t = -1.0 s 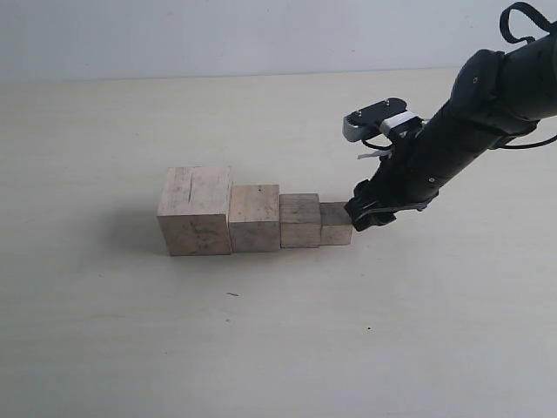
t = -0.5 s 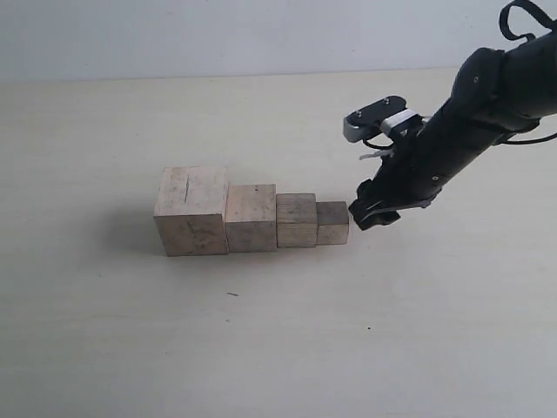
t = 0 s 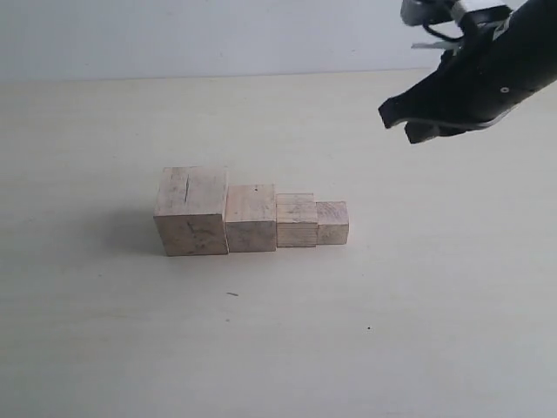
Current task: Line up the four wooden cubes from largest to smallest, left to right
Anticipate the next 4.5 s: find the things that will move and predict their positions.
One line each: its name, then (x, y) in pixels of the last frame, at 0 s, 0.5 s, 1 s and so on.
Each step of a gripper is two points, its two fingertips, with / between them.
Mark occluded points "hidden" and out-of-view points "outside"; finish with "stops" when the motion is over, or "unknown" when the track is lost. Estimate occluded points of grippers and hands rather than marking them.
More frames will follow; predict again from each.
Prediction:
robot's right gripper: (409, 136)/(409, 136) (470, 67)/(470, 67) (507, 22)/(507, 22) outside outside outside outside stops

